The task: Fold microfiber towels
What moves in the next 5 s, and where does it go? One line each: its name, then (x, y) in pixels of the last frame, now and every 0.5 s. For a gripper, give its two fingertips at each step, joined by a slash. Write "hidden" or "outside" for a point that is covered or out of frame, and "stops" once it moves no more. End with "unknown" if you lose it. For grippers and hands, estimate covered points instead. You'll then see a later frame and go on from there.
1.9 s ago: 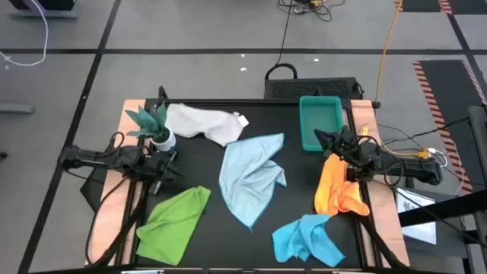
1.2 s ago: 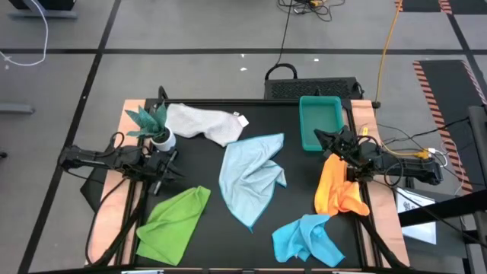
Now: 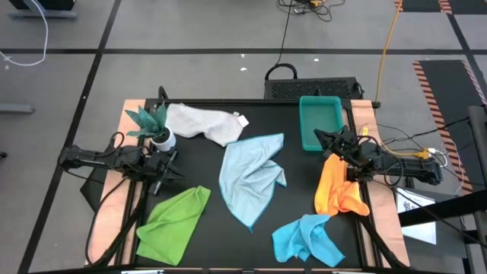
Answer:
light blue microfiber towel: (250, 176) (250, 176) (250, 176) (250, 176) (250, 176) (250, 176) (250, 176) (250, 176) (250, 177) (250, 186) (252, 188)
left gripper: (185, 177)/(177, 151) (185, 177)/(177, 151) (185, 177)/(177, 151) (185, 177)/(177, 151) (185, 177)/(177, 151) (185, 177)/(177, 151) (185, 177)/(177, 151) (185, 177)/(177, 151) (185, 177)/(177, 151) (185, 177)/(177, 151) (203, 174)/(197, 156)
right gripper: (322, 150)/(314, 130) (310, 153)/(310, 140) (298, 155)/(305, 149) (282, 138)/(287, 131) (267, 122)/(268, 112) (263, 120)/(262, 109) (268, 128)/(264, 114) (272, 135)/(266, 120) (269, 138)/(269, 134) (282, 180)/(282, 177) (285, 190)/(285, 186)

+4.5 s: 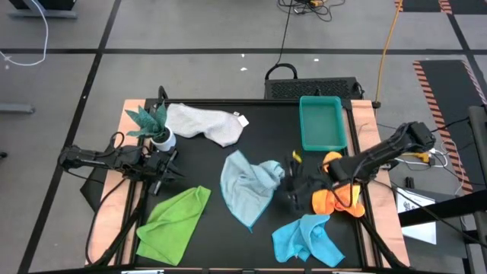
light blue microfiber towel: (250, 186) (252, 188) (254, 190) (256, 192) (256, 193) (257, 203) (258, 212) stops
left gripper: (185, 177)/(177, 151) (203, 174)/(197, 156) (221, 172)/(216, 161) (237, 170)/(233, 163) (244, 168)/(242, 153) (243, 191)/(241, 175) (240, 210)/(238, 199) (245, 195)/(251, 177) (244, 211)/(250, 193) (246, 190)/(261, 167) (250, 188)/(259, 184)
right gripper: (282, 180)/(282, 177) (285, 190)/(285, 186) (288, 199)/(288, 196) (291, 207)/(291, 203) stops

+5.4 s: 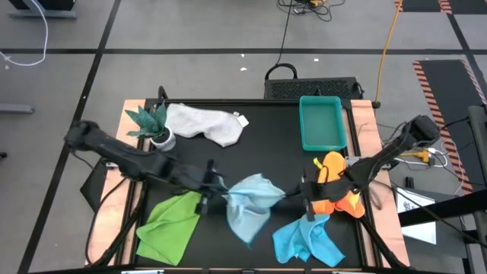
light blue microfiber towel: (250, 205) (247, 227) (269, 227) (272, 229) (272, 230) (271, 227) (261, 213) (252, 200) (249, 188) (251, 178) (252, 168)
left gripper: (228, 193)/(228, 191) (210, 218)/(210, 215) (223, 187)/(225, 177) (240, 185)/(249, 169) (251, 188)/(262, 173) (256, 189)/(268, 176) (236, 180)/(243, 171) (216, 171)/(219, 166) (210, 159)/(211, 156) (214, 146)/(214, 142) (218, 132)/(217, 128)
right gripper: (285, 197)/(285, 194) (307, 224)/(306, 221) (290, 182)/(290, 179) (286, 188)/(287, 185) (288, 194)/(289, 191) (290, 198)/(290, 195) (290, 188)/(290, 185) (290, 179)/(290, 176) (291, 166)/(291, 163) (292, 151)/(292, 148) (293, 135)/(293, 132)

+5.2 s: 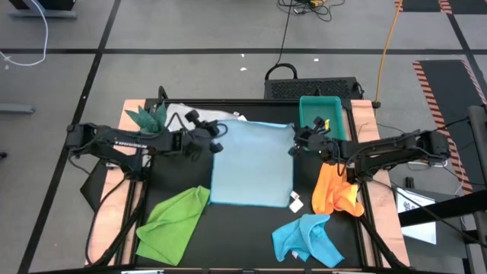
light blue microfiber towel: (253, 164) (252, 173) (251, 181) (251, 173) (251, 174) (250, 179) stops
left gripper: (219, 127)/(218, 123) (217, 157)/(217, 153) (215, 183)/(215, 180) (211, 148)/(210, 145) (214, 151)/(213, 148) (215, 182)/(215, 179) (214, 192)/(214, 189) stops
right gripper: (294, 129)/(293, 126) (292, 159)/(291, 156) (290, 185)/(290, 182) (293, 152)/(293, 149) (289, 162)/(289, 159) (288, 184)/(288, 181) (287, 190)/(287, 188) stops

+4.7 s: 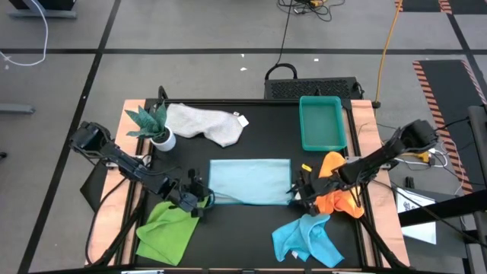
light blue microfiber towel: (250, 181) (250, 181) (251, 182) (251, 178) (251, 169) (251, 169) (251, 175) (251, 180) stops
left gripper: (213, 195)/(213, 192) (214, 190)/(214, 188) (215, 186)/(215, 183) (212, 155)/(211, 152) (210, 140)/(209, 137) (210, 142)/(209, 139) (213, 164)/(213, 161) (215, 192)/(215, 189) (215, 200)/(215, 197) (215, 203)/(214, 198) (217, 198)/(213, 187)
right gripper: (287, 194)/(288, 191) (288, 194)/(288, 191) (288, 193)/(289, 190) (289, 166)/(289, 163) (291, 147)/(291, 143) (294, 144)/(294, 141) (291, 166)/(292, 163) (291, 191)/(291, 188) (291, 195)/(291, 192) (292, 198)/(292, 194) (293, 198)/(291, 191)

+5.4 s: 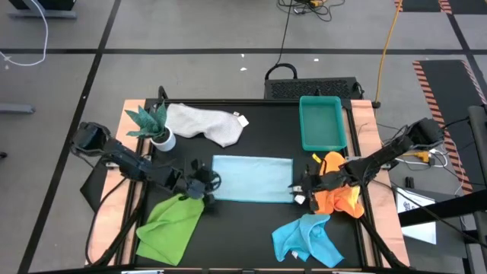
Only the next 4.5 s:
left gripper: (218, 186)/(216, 174) (220, 176)/(218, 163) (222, 165)/(219, 151) (219, 162)/(218, 148) (228, 166)/(225, 156) (226, 179)/(226, 171) (224, 184)/(225, 178) (223, 185)/(222, 177) (232, 180)/(230, 172) (228, 181)/(230, 171)
right gripper: (290, 193)/(288, 186) (290, 182)/(288, 176) (289, 171)/(288, 167) (292, 163)/(291, 159) (280, 167)/(281, 164) (271, 168)/(272, 164) (269, 162)/(270, 155) (269, 165)/(268, 158) (269, 180)/(268, 166) (274, 164)/(267, 151)

